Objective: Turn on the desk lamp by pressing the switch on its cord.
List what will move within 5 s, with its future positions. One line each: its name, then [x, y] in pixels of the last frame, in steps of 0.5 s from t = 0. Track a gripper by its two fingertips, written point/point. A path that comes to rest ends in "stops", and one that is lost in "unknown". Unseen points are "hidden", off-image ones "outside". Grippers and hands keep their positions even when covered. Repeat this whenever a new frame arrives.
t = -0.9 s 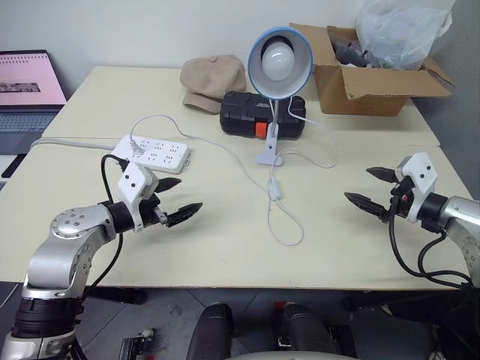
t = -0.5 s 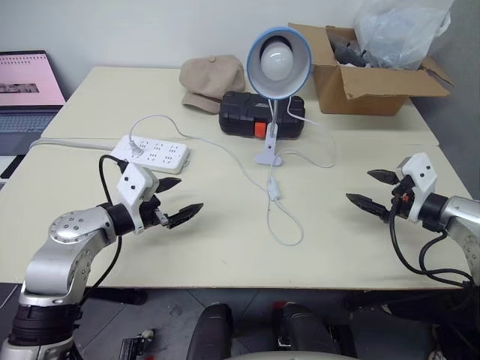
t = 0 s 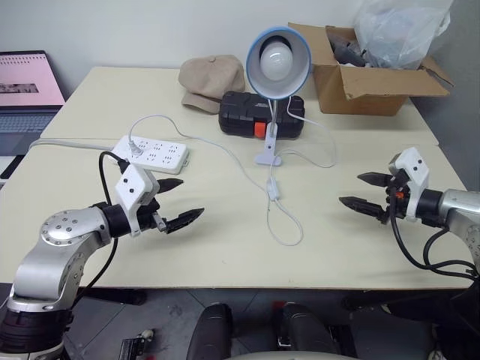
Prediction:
white inline cord switch: [274, 189] [274, 189] [274, 189] [274, 189] [274, 189] [274, 183] [280, 167] [278, 168] [275, 173] stops
left gripper: [184, 182]/[205, 209] [199, 190]/[216, 219] [208, 193]/[224, 223] [211, 196]/[226, 227] [210, 199]/[226, 230] [211, 194]/[226, 224] [218, 165]/[233, 190] [246, 160]/[259, 182] [270, 166]/[281, 184] [280, 173]/[287, 185] [284, 178]/[288, 183]
right gripper: [356, 176]/[338, 198] [322, 173]/[303, 185] [275, 173]/[267, 179] [263, 176]/[258, 180] [263, 178]/[260, 182] [266, 173]/[264, 175] [272, 152]/[269, 154] [267, 150]/[265, 153] [263, 157]/[261, 160] stops

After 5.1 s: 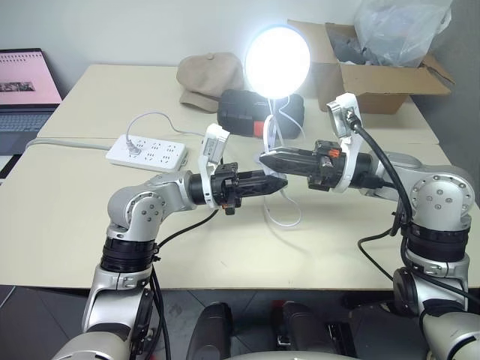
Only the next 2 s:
white inline cord switch: [274, 173] [274, 173] [271, 175] [277, 181] [281, 184]
left gripper: [284, 178]/[288, 182] [284, 178]/[288, 182] [267, 178]/[275, 194] [242, 188]/[251, 219] [229, 188]/[239, 224]
right gripper: [261, 156]/[259, 159] [261, 156]/[259, 159] [258, 156]/[256, 159] [270, 165]/[268, 168] [275, 170]/[273, 173]

